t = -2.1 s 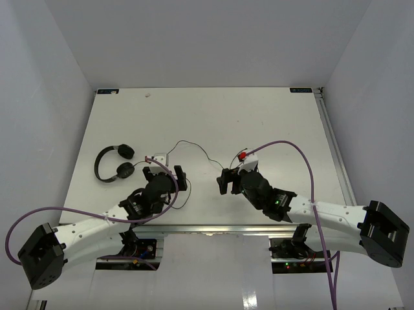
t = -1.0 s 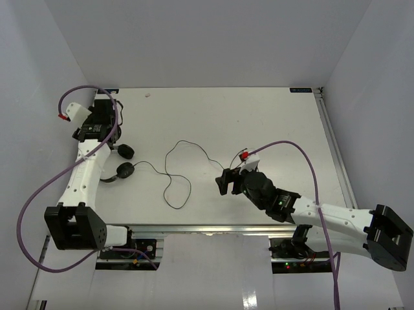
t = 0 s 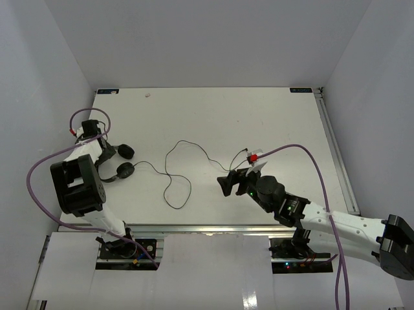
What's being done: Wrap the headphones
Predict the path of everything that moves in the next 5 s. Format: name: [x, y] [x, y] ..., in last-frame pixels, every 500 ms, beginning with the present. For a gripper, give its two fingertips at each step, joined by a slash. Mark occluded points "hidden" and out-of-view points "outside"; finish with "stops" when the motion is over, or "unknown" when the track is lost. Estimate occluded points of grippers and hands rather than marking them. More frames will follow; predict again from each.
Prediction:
black headphones: [115, 163] [115, 163] [115, 163] [116, 162] [129, 155] [162, 142] [174, 146] [182, 147] [183, 146] [181, 142] [185, 132]
thin black headphone cable: [189, 169] [189, 169] [189, 169] [189, 168] [193, 167] [206, 163] [213, 167] [218, 169] [218, 169] [219, 168] [223, 165]
robot's left gripper: [94, 168]/[107, 158] [93, 166]/[106, 157] [88, 169]/[101, 158] [89, 175]/[100, 165] [105, 166]/[107, 165] [152, 156]/[153, 155] [154, 161]/[164, 158] [155, 155]/[166, 153] [164, 152]/[164, 152] [156, 139]/[156, 139] [162, 134]/[162, 134]
robot's right gripper: [218, 178]/[236, 171] [218, 178]/[237, 170] [218, 179]/[237, 171] [219, 178]/[237, 171] [220, 177]/[238, 170] [221, 176]/[239, 168] [222, 175]/[241, 168] [222, 175]/[241, 168] [223, 176]/[242, 168] [221, 179]/[239, 169] [212, 185]/[226, 170]

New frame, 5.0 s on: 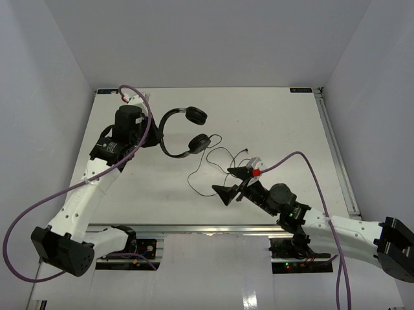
black headphones: [185, 132] [190, 130] [190, 129] [189, 128] [187, 132] [189, 163] [192, 184] [196, 184] [210, 190] [211, 175] [210, 174]
thin black headphone cable: [223, 165] [231, 161] [232, 160] [232, 160] [231, 162] [229, 170] [227, 171] [229, 159] stops
robot's left gripper: [162, 134]/[162, 134] [167, 129]/[167, 129] [168, 129]/[168, 129] [168, 128]/[168, 128] [167, 129]/[167, 129] [177, 150]/[177, 150] [183, 172]/[183, 172] [185, 174]/[185, 174] [201, 179]/[201, 179] [199, 164]/[199, 164] [200, 161]/[200, 161]
robot's right gripper: [212, 185]/[226, 170] [201, 182]/[214, 163] [198, 178]/[208, 163] [201, 181]/[207, 173] [207, 184]/[207, 184] [206, 179]/[206, 179] [198, 145]/[198, 145] [205, 109]/[205, 109] [203, 103]/[203, 103] [204, 114]/[204, 114] [201, 115]/[201, 115]

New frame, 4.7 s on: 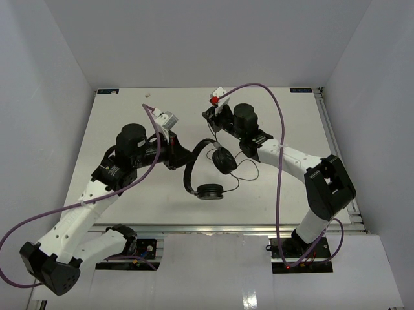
black headphones: [210, 169] [209, 179] [209, 185] [203, 179] [189, 168] [181, 150] [182, 136] [184, 126] [188, 128] [195, 142] [200, 153]
thin black headphone cable: [230, 158] [229, 157] [228, 155] [225, 151] [223, 149] [224, 155] [220, 156] [214, 155] [215, 155] [220, 158] [224, 160]
robot's left gripper: [197, 157]/[197, 157] [202, 165]/[202, 165] [201, 172]/[201, 172] [190, 167]/[190, 167] [165, 162]/[165, 162] [156, 149]/[156, 149] [157, 135]/[157, 135] [156, 130]/[156, 130] [160, 129]/[160, 129] [173, 148]/[173, 148] [179, 153]/[179, 153]
robot's right gripper: [202, 114]/[202, 114] [198, 113]/[198, 113] [199, 103]/[199, 103] [203, 103]/[203, 103] [202, 112]/[202, 112] [201, 141]/[201, 141] [197, 164]/[197, 164] [194, 177]/[194, 177] [192, 172]/[192, 172] [193, 148]/[193, 148] [199, 136]/[199, 136]

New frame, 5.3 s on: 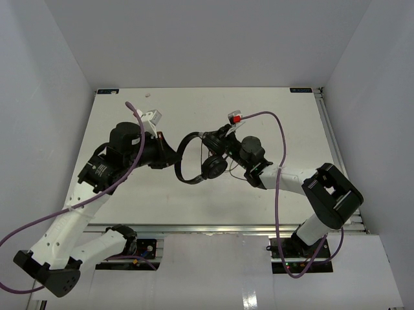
black headphones: [202, 157] [204, 166] [201, 169] [194, 164] [193, 161] [198, 161] [197, 161] [191, 157] [192, 150] [194, 141] [193, 139]
robot's left gripper: [182, 157]/[182, 157] [185, 163]/[185, 163] [183, 165]/[183, 165] [175, 155]/[175, 155] [174, 147]/[174, 147] [184, 150]/[184, 150] [180, 149]/[180, 149] [169, 147]/[169, 147] [170, 141]/[170, 141] [168, 137]/[168, 137] [167, 136]/[167, 136]
robot's right gripper: [200, 133]/[200, 133] [203, 126]/[203, 126] [211, 127]/[211, 127] [212, 131]/[212, 131] [210, 130]/[210, 130] [212, 123]/[212, 123] [216, 116]/[216, 116] [217, 129]/[217, 129] [206, 154]/[206, 154] [201, 166]/[201, 166] [198, 167]/[198, 167]

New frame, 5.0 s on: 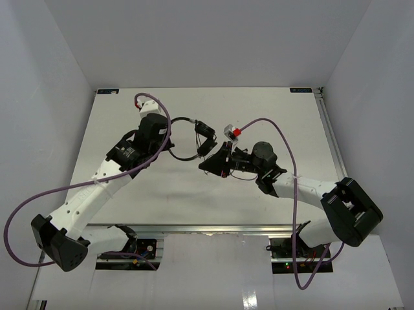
black headphones: [193, 139] [190, 140] [185, 139] [182, 136] [183, 131] [185, 126] [187, 122] [188, 121] [197, 129] [202, 156] [200, 175]
thin black headphone cable: [222, 158] [220, 159] [219, 158] [217, 157] [216, 155] [217, 152] [218, 150] [220, 149] [224, 152] [228, 158] [228, 159]
robot's left gripper: [166, 136]/[166, 136] [164, 140]/[164, 140] [160, 141]/[160, 141] [157, 139]/[157, 139] [158, 136]/[158, 136] [162, 133]/[162, 133] [164, 129]/[164, 129] [164, 128]/[164, 128] [175, 133]/[175, 133] [185, 162]/[185, 162] [179, 166]/[179, 166]
robot's right gripper: [198, 166]/[198, 166] [196, 162]/[196, 162] [194, 161]/[194, 161] [191, 156]/[191, 156] [189, 153]/[189, 152] [186, 159]/[188, 153] [189, 163]/[189, 160] [193, 166]/[193, 166] [196, 164]/[196, 164] [199, 144]/[199, 144] [205, 121]/[205, 121]

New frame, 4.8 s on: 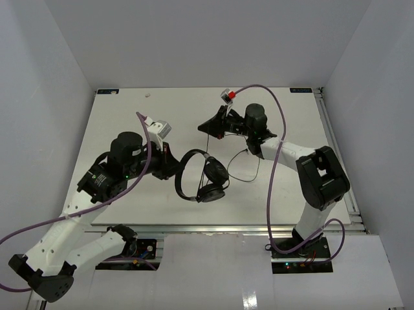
black headphones: [203, 176] [194, 172] [189, 167] [193, 156] [196, 141] [195, 131] [192, 118] [188, 121] [179, 119] [177, 118] [189, 126]
thin black headphone cable: [228, 161] [228, 156] [226, 155] [220, 163] [216, 168] [215, 167] [211, 159] [208, 160] [205, 157] [204, 157] [210, 157]
robot's left gripper: [184, 166]/[184, 166] [171, 163]/[171, 163] [167, 164]/[167, 164] [169, 153]/[169, 153] [171, 140]/[171, 140] [170, 132]/[170, 132] [167, 124]/[167, 124] [163, 123]/[163, 123] [152, 124]/[152, 124] [148, 121]/[148, 121] [161, 126]/[161, 126]
robot's right gripper: [198, 127]/[198, 127] [211, 117]/[211, 117] [215, 126]/[215, 126] [206, 141]/[206, 141] [202, 164]/[202, 164] [196, 173]/[196, 173] [196, 177]/[196, 177] [193, 179]/[193, 179] [194, 171]/[194, 171] [195, 172]/[195, 172] [191, 161]/[191, 161]

